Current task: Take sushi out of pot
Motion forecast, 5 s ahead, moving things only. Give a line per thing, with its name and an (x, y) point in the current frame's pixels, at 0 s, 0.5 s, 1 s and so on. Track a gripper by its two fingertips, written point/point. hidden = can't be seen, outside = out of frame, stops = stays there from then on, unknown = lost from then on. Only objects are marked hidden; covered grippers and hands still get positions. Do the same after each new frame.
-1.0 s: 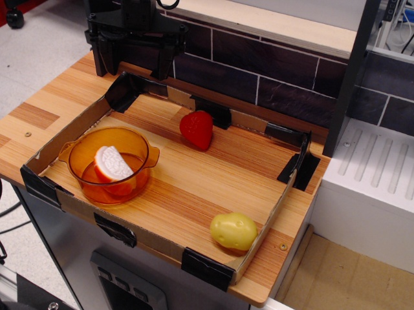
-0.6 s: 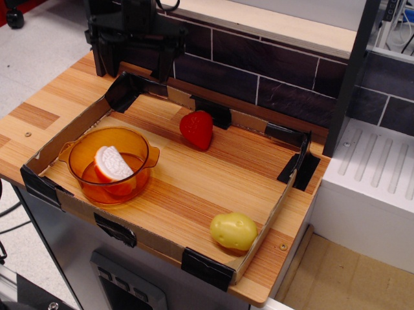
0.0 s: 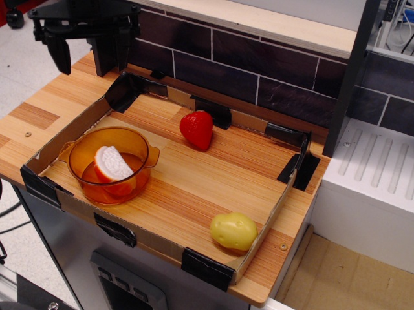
orange and white salmon sushi: (115, 170) (115, 170) (115, 170) (115, 170) (112, 172) (110, 160) (108, 140) (126, 105) (188, 142) (209, 172) (224, 178)
black robot gripper: (67, 74)/(122, 70) (62, 121)/(120, 117) (74, 159)/(131, 150) (76, 169)/(131, 157) (80, 180)/(133, 169) (82, 171)/(130, 160) (83, 150)/(124, 138) (102, 115)/(144, 102) (164, 150)/(204, 140) (187, 178)/(224, 169) (200, 183)/(240, 177)

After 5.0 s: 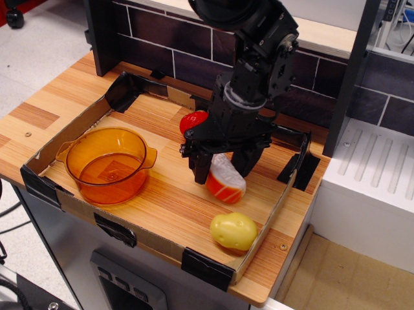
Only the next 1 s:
black robot gripper: (200, 183)/(240, 177) (179, 143)/(225, 135) (158, 103)/(210, 92)

